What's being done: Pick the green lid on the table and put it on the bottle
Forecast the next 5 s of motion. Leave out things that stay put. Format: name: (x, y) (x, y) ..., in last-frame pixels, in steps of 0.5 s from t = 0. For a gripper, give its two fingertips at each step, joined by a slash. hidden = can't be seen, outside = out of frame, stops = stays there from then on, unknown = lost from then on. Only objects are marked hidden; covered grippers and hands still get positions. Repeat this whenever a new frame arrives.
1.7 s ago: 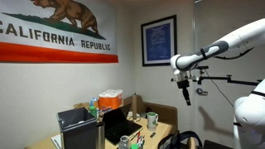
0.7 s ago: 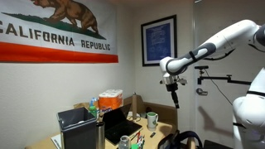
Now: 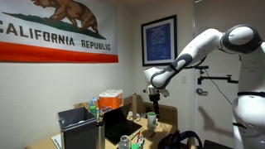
green lid: (135, 147) (135, 147) (135, 147) (135, 147) (135, 147) (135, 147) (135, 147) (134, 145) (133, 141) (133, 137) (132, 130)
gripper: (157, 112)/(158, 118) (151, 120)/(151, 127) (148, 129)/(147, 137) (148, 131)/(146, 139) (148, 131)/(146, 138) (143, 135)/(141, 143) (138, 140)/(135, 147) (136, 143)/outside (134, 144)/outside (132, 137)/(130, 143) (132, 125)/(130, 130)

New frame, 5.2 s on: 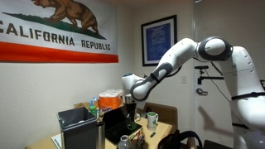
green lid: (132, 126) (132, 128) (132, 131) (130, 133) (126, 135) (125, 136) stops
gripper: (132, 122)/(130, 128) (132, 124)/(130, 130) (132, 127)/(131, 133) (130, 130)/(129, 136) (127, 131)/(126, 137) (124, 132)/(124, 138) stops

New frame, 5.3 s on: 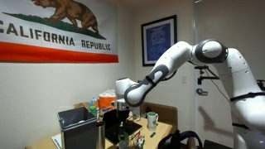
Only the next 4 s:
gripper: (124, 133)/(122, 139) (124, 132)/(123, 138) (125, 134)/(124, 140) (127, 134)/(125, 139) (126, 134)/(125, 139) (126, 134)/(125, 139) (128, 132)/(127, 141) (127, 129)/(126, 138) (128, 121)/(126, 128)

